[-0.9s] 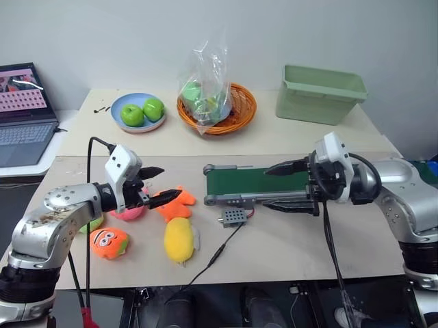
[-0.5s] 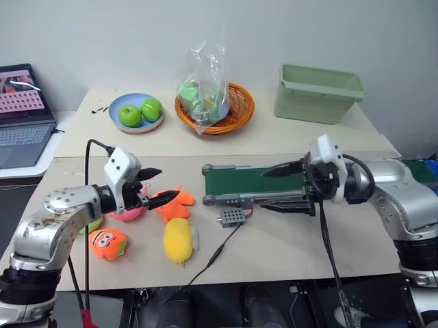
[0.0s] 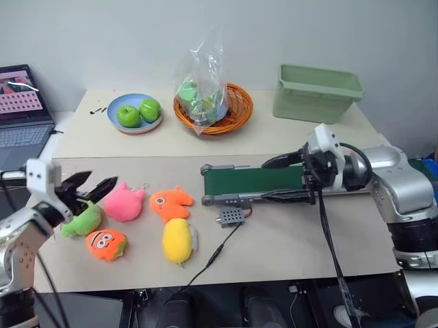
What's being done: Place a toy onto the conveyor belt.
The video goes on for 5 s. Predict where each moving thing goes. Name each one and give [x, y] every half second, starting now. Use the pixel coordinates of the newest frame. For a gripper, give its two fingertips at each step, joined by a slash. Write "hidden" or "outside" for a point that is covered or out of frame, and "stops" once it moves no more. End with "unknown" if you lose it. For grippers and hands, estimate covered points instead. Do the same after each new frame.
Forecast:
green plush toy: [83, 215] [83, 215] [83, 215] [83, 215] [85, 214] [51, 183] [144, 114] [211, 133] [232, 169] [230, 169] [253, 172]
left gripper: [92, 172]/[118, 177] [58, 201]/[88, 200] [44, 220]/[56, 213] [54, 229]/[58, 219] [74, 220]/[77, 212] [49, 191]/[49, 184] [140, 116]/[142, 119] [203, 131]/[206, 135] [225, 165]/[228, 170] [224, 162]/[227, 167] [213, 153]/[218, 176]
right gripper: [261, 166]/[260, 196] [258, 167]/[257, 197] [258, 168]/[258, 198] [262, 167]/[261, 197] [267, 164]/[266, 194] [270, 163]/[268, 193] [273, 153]/[268, 183] [281, 148]/[273, 178] [283, 147]/[274, 177] [283, 146]/[274, 176] [290, 149]/[282, 179]

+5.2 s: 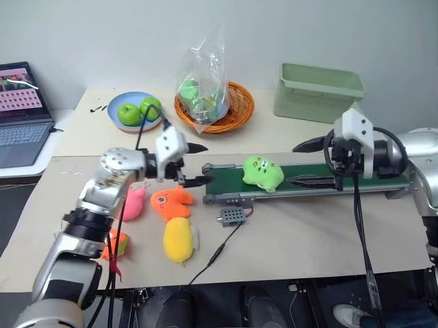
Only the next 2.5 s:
green plush toy: [263, 174] [302, 172] [337, 171] [373, 169] [404, 167] hidden
left gripper: [208, 149]/[215, 179] [162, 146]/[178, 167] [168, 139]/[186, 162] [177, 145]/[193, 169] stops
right gripper: [292, 150]/[285, 180] [288, 142]/[284, 173] [283, 143]/[279, 173] stops

